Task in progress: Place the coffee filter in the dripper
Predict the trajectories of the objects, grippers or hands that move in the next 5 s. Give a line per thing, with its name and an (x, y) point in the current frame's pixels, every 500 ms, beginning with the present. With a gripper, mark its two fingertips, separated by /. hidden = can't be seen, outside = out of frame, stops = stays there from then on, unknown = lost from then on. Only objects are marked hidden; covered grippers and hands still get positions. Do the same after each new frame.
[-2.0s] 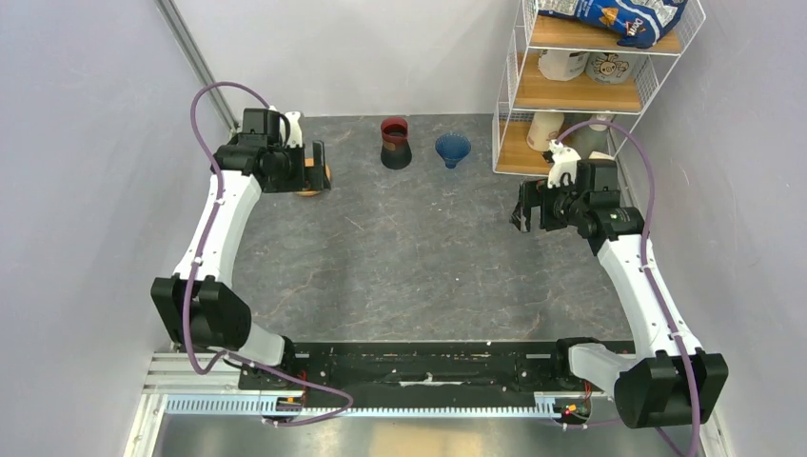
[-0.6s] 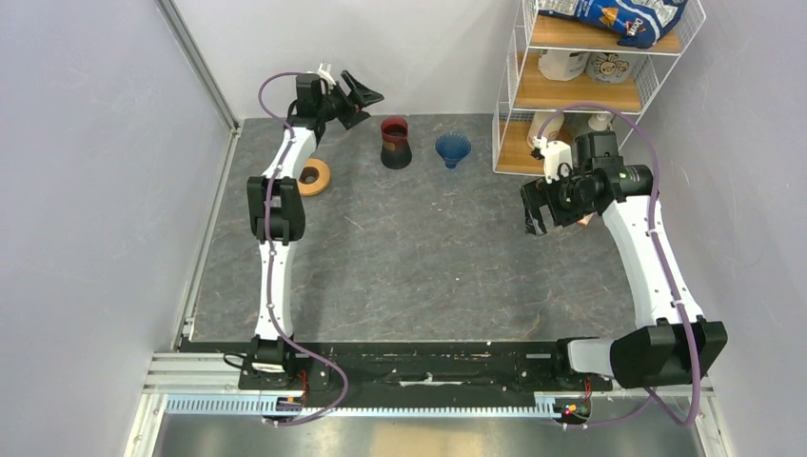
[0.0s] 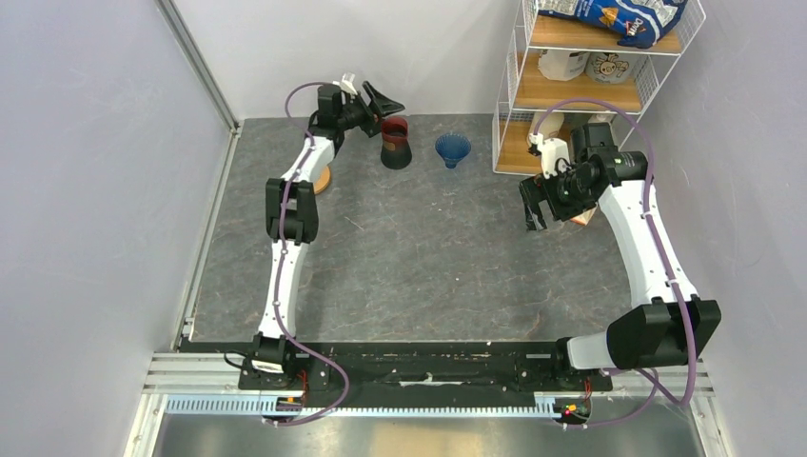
dark carafe with red rim: (395, 143) (398, 149) (403, 164) (411, 176) (418, 193) (424, 210) (432, 229) (441, 249) (444, 257) stops
robot's left gripper: (393, 122)/(402, 107) (397, 135)/(406, 121) (398, 150)/(406, 135) (408, 158)/(417, 145) (420, 166)/(428, 154) (421, 190)/(430, 177) (427, 211)/(437, 199) (439, 230)/(448, 219) (438, 240)/(450, 229) (371, 181)/(387, 170) (291, 198)/(305, 180)
robot's right gripper: (528, 228)/(558, 214) (527, 228)/(558, 214) (526, 229)/(556, 216) (526, 233)/(556, 219) (527, 236)/(558, 222) (527, 240)/(557, 227) (527, 245)/(557, 232) (527, 251)/(556, 236) (524, 256)/(553, 241) (517, 250)/(544, 235) (509, 232)/(538, 226)

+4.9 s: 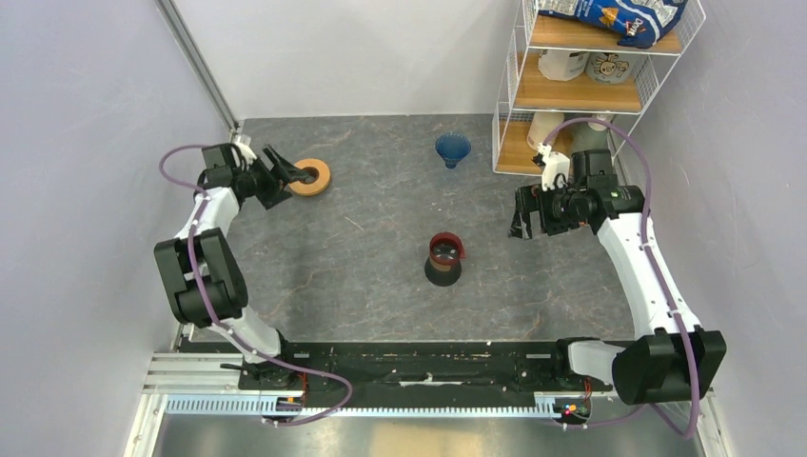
wooden ring holder: (309, 177) (309, 177) (309, 177) (313, 174) (384, 173) (420, 213) (440, 237) (443, 239) stops
robot's left gripper: (292, 193)/(307, 175) (289, 205)/(297, 186) (292, 188)/(295, 175) (301, 174)/(301, 173) (366, 167)/(366, 167) (423, 220)/(423, 220) (426, 227)/(427, 226) (432, 229)/(432, 228) (432, 232)/(433, 230) (426, 238)/(435, 227) (420, 243)/(427, 237)
robot's right gripper: (509, 233)/(539, 226) (502, 228)/(529, 220) (498, 227)/(522, 217) (504, 223)/(532, 216) (493, 220)/(517, 215) (489, 238)/(508, 237) stops

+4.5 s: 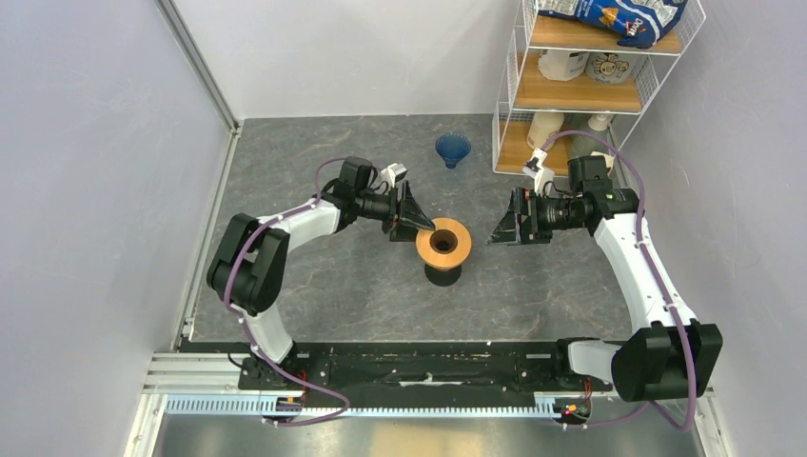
robot's left gripper: (426, 239)/(434, 228) (420, 242)/(426, 237) (421, 244)/(424, 242) (423, 243)/(425, 242) (419, 240)/(420, 239) (420, 239)/(421, 238) (418, 233)/(419, 232) (411, 240)/(415, 232) (375, 222)/(387, 213) (357, 189)/(373, 183) (351, 186)/(367, 180)
robot's right gripper: (487, 240)/(505, 241) (486, 240)/(504, 242) (485, 239)/(503, 241) (485, 239)/(503, 241) (485, 239)/(501, 241) (483, 239)/(499, 241) (483, 239)/(499, 241) (483, 239)/(498, 241) (484, 219)/(504, 220) (472, 166)/(491, 168) (467, 155)/(481, 158)

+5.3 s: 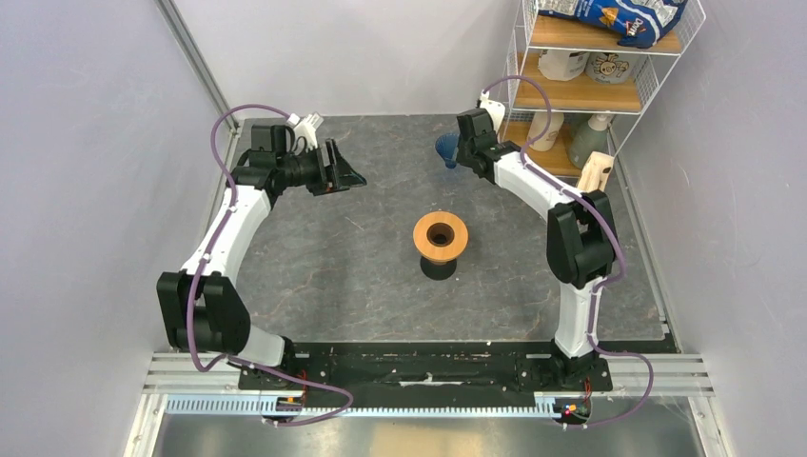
blue ribbed cone dripper: (453, 150) (453, 150) (452, 149) (448, 149) (445, 149) (446, 155) (449, 156) (454, 157) (451, 182) (445, 208) (443, 213)
robot's right gripper: (464, 153)/(476, 156) (462, 153)/(474, 156) (463, 150)/(473, 153) (466, 151)/(468, 151) (465, 149)/(465, 149) (464, 156)/(464, 156) (470, 155)/(470, 155) (475, 153)/(475, 153) (471, 171)/(471, 171) (462, 199)/(462, 199) (460, 203)/(460, 203)

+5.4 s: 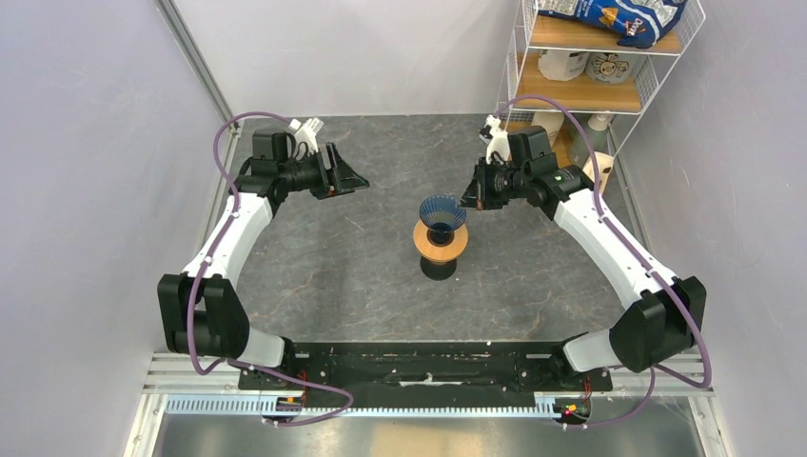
robot's left gripper: (354, 188)/(368, 183) (354, 188)/(368, 183) (354, 189)/(368, 184) (366, 194)/(381, 193) (399, 228)/(412, 229) (413, 221)/(422, 219) (420, 221)/(428, 219) (421, 223)/(427, 221) (422, 228)/(427, 226) stops
robot's right gripper: (458, 204)/(458, 204) (457, 204)/(457, 204) (457, 210)/(457, 210) (448, 211)/(467, 207) (453, 219)/(471, 214) (454, 220)/(469, 218) (454, 218)/(465, 217) (454, 218)/(463, 218) (455, 222)/(462, 222) stops

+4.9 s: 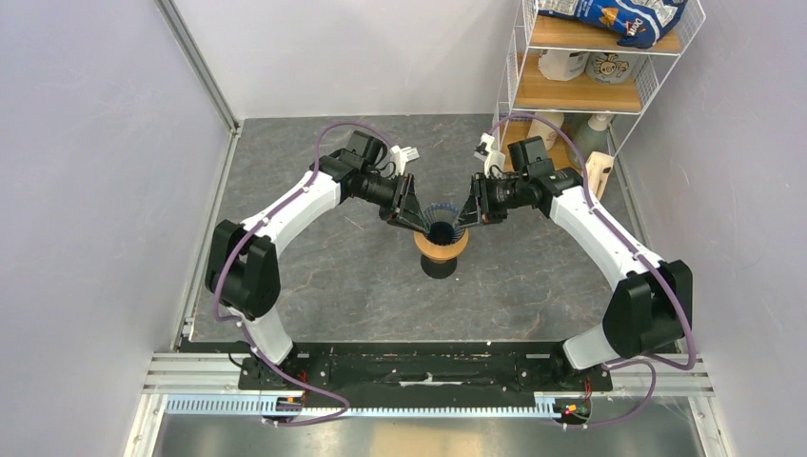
robot's left gripper: (426, 230)/(429, 229) (427, 231)/(430, 229) (429, 229)/(431, 228) (428, 230)/(431, 229) (428, 230)/(430, 229) (427, 232)/(431, 229) (426, 232)/(433, 228) (428, 233)/(435, 230) (427, 233)/(436, 229) (403, 207)/(417, 205) (382, 163)/(399, 168)
robot's right gripper: (455, 225)/(459, 225) (455, 222)/(459, 223) (456, 222)/(459, 223) (456, 222)/(459, 223) (456, 222)/(458, 223) (455, 221)/(459, 221) (455, 217)/(463, 218) (458, 219)/(465, 220) (458, 221)/(467, 222) (471, 200)/(493, 193) (545, 192)/(566, 190)

